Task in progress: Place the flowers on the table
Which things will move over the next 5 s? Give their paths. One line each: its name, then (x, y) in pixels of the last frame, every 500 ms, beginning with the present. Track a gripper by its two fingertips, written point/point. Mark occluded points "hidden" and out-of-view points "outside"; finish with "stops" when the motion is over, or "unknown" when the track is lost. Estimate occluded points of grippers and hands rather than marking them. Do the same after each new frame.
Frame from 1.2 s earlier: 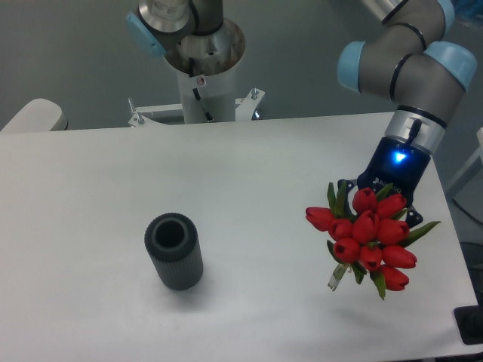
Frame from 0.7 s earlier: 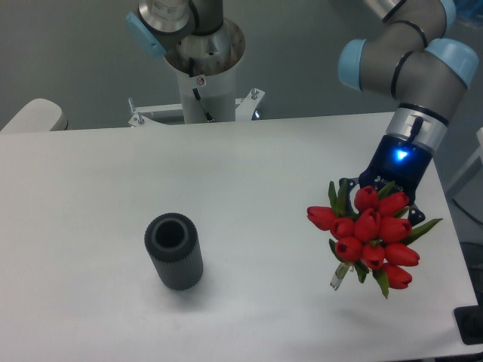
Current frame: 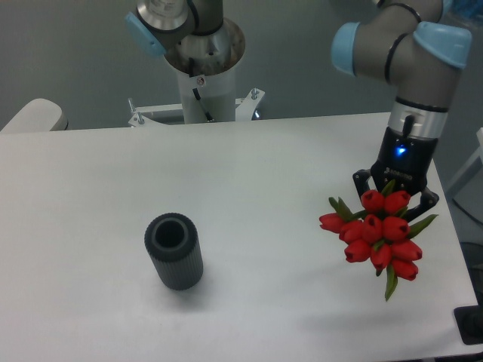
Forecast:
red tulip bouquet: (379, 235) (362, 240) (338, 230) (317, 214) (296, 219) (292, 229) (291, 234) stops
gripper: (386, 237)/(374, 233) (379, 237)/(368, 232) (354, 224)/(346, 219) (331, 206)/(325, 200) (309, 214)/(304, 207) (309, 223)/(298, 208) (330, 242)/(305, 211) (353, 258)/(321, 228) (375, 259)/(336, 228) (384, 271)/(343, 239) (380, 275)/(339, 242)

